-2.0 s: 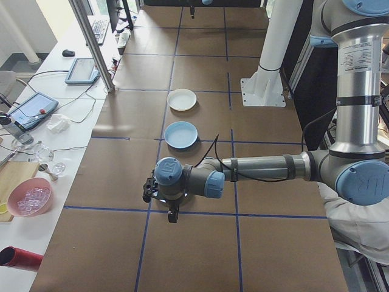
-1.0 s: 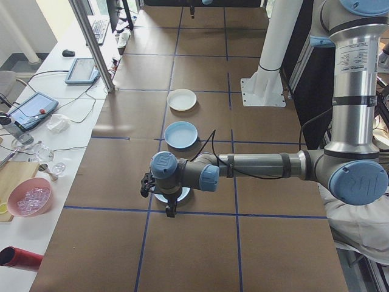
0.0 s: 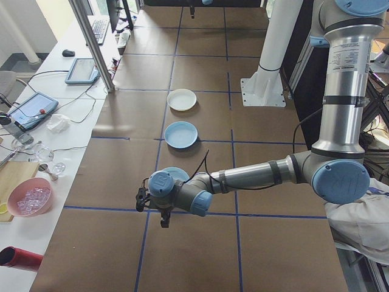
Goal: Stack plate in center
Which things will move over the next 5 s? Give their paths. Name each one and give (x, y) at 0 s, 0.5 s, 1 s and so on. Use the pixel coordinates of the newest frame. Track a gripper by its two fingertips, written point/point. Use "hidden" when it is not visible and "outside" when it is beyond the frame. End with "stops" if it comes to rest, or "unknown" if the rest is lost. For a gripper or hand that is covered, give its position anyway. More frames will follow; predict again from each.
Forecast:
light blue plate: (172, 185) (172, 185) (172, 185) (172, 185) (172, 185) (172, 179) (172, 165) (172, 151) (175, 139) (180, 131) (180, 130)
left black gripper: (165, 228)/(165, 221) (165, 218)/(165, 212) (165, 208)/(165, 203) (167, 211)/(168, 205) (169, 211)/(169, 205) (169, 203)/(170, 197) (168, 187)/(169, 182) (167, 171)/(168, 167) (169, 156)/(170, 153) (176, 147)/(176, 144) (176, 146)/(177, 143)

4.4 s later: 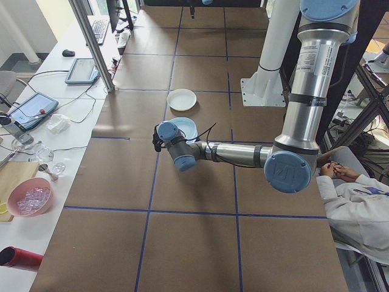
left black gripper: (176, 147)/(176, 144) (176, 146)/(177, 143) (177, 145)/(177, 142) (177, 144)/(178, 141) (178, 145)/(179, 142) (177, 140)/(177, 136) (174, 133)/(174, 128) (172, 125)/(173, 120) (177, 112)/(178, 108) (180, 111)/(180, 108) (182, 111)/(183, 108)

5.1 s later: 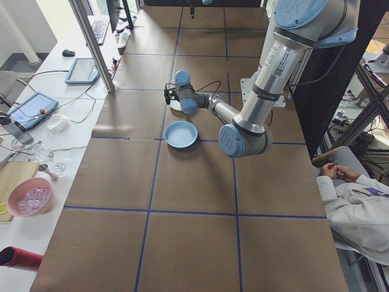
cream white plate: (182, 100) (182, 98) (182, 97) (179, 106) (176, 121) (176, 129) (178, 132) stops
left black gripper: (183, 111)/(184, 108) (183, 110)/(183, 107) (182, 109)/(183, 106) (179, 120)/(180, 117) (175, 136)/(176, 132) (174, 145)/(175, 142) (176, 147)/(177, 144) (177, 148)/(178, 145) (177, 149)/(178, 145) (174, 155)/(174, 150) (169, 170)/(169, 164)

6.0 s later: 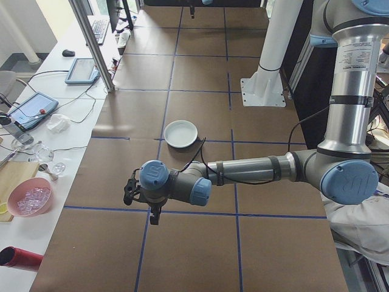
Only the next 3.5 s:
left black gripper: (154, 224)/(155, 218) (158, 227)/(159, 221) (156, 219)/(157, 213) (154, 211)/(155, 206) (155, 214)/(156, 209) (156, 217)/(157, 212) (160, 221)/(161, 215) (162, 223)/(163, 217)

